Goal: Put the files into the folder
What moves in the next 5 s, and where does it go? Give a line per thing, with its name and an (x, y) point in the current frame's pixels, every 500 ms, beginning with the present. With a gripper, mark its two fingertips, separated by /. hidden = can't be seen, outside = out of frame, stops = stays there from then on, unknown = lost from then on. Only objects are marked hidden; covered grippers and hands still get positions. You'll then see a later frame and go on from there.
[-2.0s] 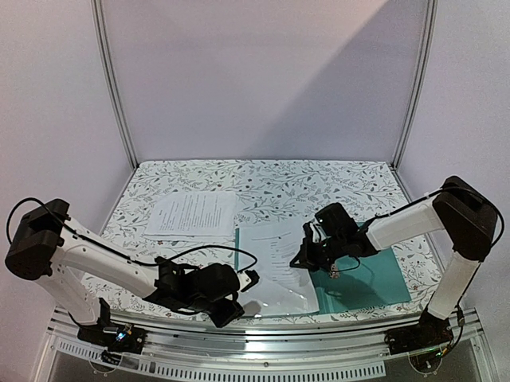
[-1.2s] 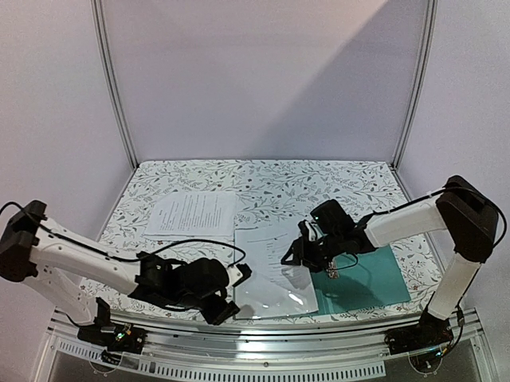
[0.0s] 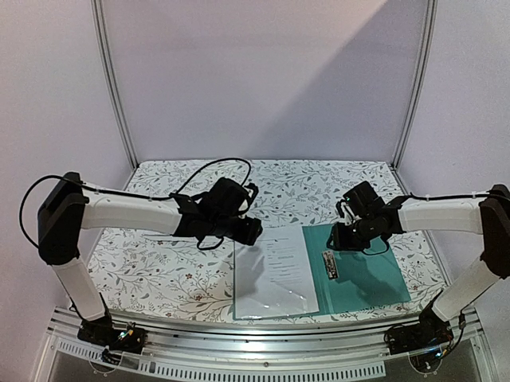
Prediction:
teal folder with metal clip: (317, 269) (317, 269) (317, 269) (317, 269) (317, 269) (316, 269) (311, 269) (307, 269) (304, 268) stops
white sheet with sparse text: (273, 272) (273, 272) (273, 272) (273, 272) (273, 272) (272, 270) (267, 268) (263, 269) (258, 270) (258, 274) (257, 275)
robot's left gripper: (243, 225)/(261, 232) (275, 236)/(291, 243) (317, 233)/(326, 234) (318, 246)/(323, 246) (321, 250)/(324, 249) (323, 253)/(323, 253) (322, 253)/(327, 252) (321, 248)/(321, 248) (308, 252)/(308, 252) stops
robot's right gripper: (327, 245)/(339, 246) (330, 259)/(340, 259) (346, 253)/(367, 257) (341, 254)/(361, 257) (340, 260)/(360, 263) (339, 262)/(358, 266) (338, 265)/(357, 269) (337, 265)/(356, 269) (333, 266)/(345, 268) (322, 272)/(328, 273) (316, 272)/(320, 272)

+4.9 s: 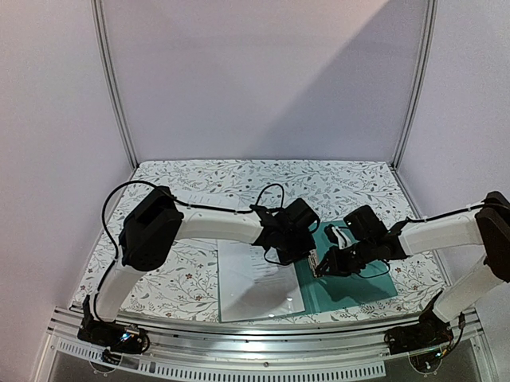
robot's left gripper: (306, 253)/(306, 253) (306, 253)/(306, 253) (306, 253)/(306, 253) (305, 253)/(305, 253) (304, 253)/(304, 253) (303, 252)/(303, 252) (303, 252)/(303, 252) (303, 249)/(304, 248) (304, 232)/(312, 230) (309, 176)/(342, 190) (276, 227)/(299, 255)
robot's right gripper: (316, 272)/(321, 272) (316, 274)/(318, 274) (315, 274)/(317, 274) (314, 275)/(316, 275) (315, 275)/(315, 276) (313, 274)/(314, 274) (316, 270)/(316, 270) (311, 258)/(320, 260) (318, 249)/(330, 251) (340, 219)/(365, 218) (345, 232)/(368, 225)

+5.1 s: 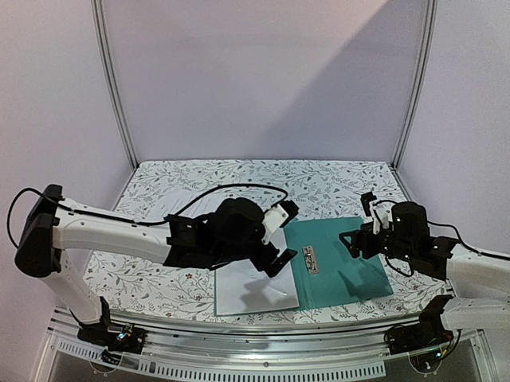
robot's left gripper: (271, 224)/(295, 253) (178, 207)/(211, 214) (198, 242)/(226, 243) (205, 253)/(232, 253) (231, 224)/(256, 231) (291, 234)/(308, 259) (300, 240)/(312, 264) (296, 225)/(309, 247) (292, 210)/(307, 229) (257, 193)/(282, 206) (171, 218)/(194, 209)
robot's right gripper: (340, 235)/(361, 227) (318, 243)/(331, 231) (304, 256)/(313, 241) (296, 247)/(305, 233) (297, 230)/(309, 217) (338, 226)/(357, 221) (344, 230)/(363, 227) (346, 229)/(365, 227) (349, 230)/(368, 228) (350, 231)/(369, 229) (344, 231)/(362, 229)

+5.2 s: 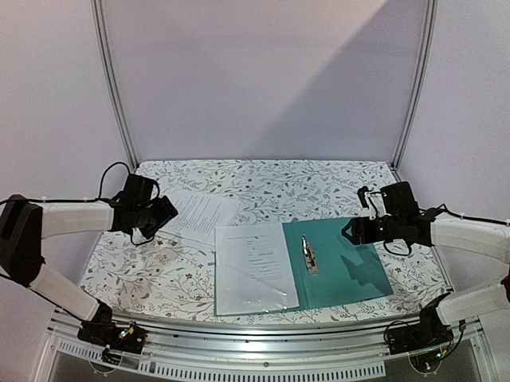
white sheet with title and text: (194, 216) (194, 216) (194, 216) (195, 216) (197, 214) (209, 209) (224, 189) (240, 165) (262, 169) (277, 183) (282, 184)
white sheet with dense text: hidden hidden hidden hidden (196, 217) (203, 213) stops
robot's left gripper: (159, 226)/(176, 211) (149, 221)/(160, 203) (151, 228)/(162, 211) (153, 229)/(162, 212) (153, 226)/(161, 209) (168, 205)/(171, 198) (188, 181)/(188, 181) (229, 131)/(229, 131) (254, 129)/(254, 129) (249, 148)/(249, 148) (247, 148)/(247, 148)
robot's right gripper: (343, 232)/(361, 229) (341, 233)/(359, 231) (341, 236)/(358, 233) (340, 237)/(358, 234) (339, 239)/(357, 236) (338, 239)/(355, 237) (339, 241)/(357, 239) (337, 223)/(353, 219) (338, 206)/(354, 196) (331, 207)/(338, 192) (320, 207)/(321, 201)

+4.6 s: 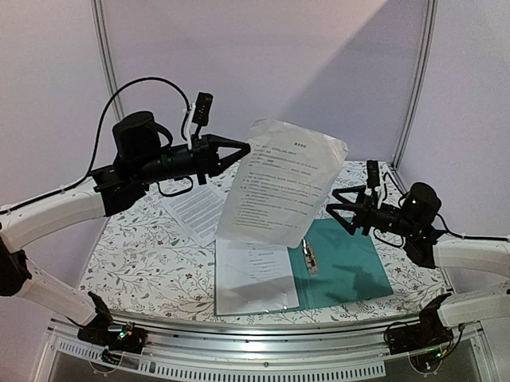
white sheet with title and text: (279, 184) (283, 184) (286, 186) (286, 191) (295, 206) (313, 230) (331, 254) (345, 259) (350, 260) (346, 260) (345, 260)
robot's left gripper: (250, 148)/(250, 148) (246, 146)/(246, 146) (250, 150)/(250, 150) (251, 153)/(251, 153) (232, 154)/(242, 151) (187, 181)/(203, 178) (184, 188)/(199, 185) (186, 189)/(200, 186) stops
robot's right gripper: (327, 208)/(333, 193) (320, 206)/(321, 201) (318, 205)/(318, 203) (317, 198)/(317, 197) (312, 188)/(312, 188) (321, 203)/(321, 203) (349, 240)/(349, 240) (370, 244)/(370, 244) (369, 248)/(370, 248) (366, 245)/(366, 245) (363, 247)/(363, 247)

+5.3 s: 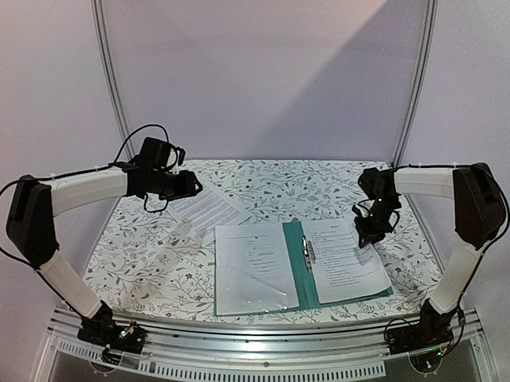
robot's left gripper: (188, 191)/(202, 188) (188, 191)/(202, 188) (186, 192)/(203, 188) (186, 193)/(203, 189) (176, 193)/(193, 187) (163, 197)/(179, 190) (156, 212)/(171, 203) (163, 220)/(176, 210) (166, 222)/(180, 211) (178, 213)/(189, 201) (192, 206)/(197, 194)
robot's right gripper: (360, 246)/(365, 245) (357, 247)/(368, 246) (355, 249)/(373, 246) (358, 250)/(376, 246) (347, 217)/(367, 214) (343, 193)/(362, 193) (268, 187)/(281, 185) (223, 202)/(232, 200) (231, 221)/(232, 221) stops

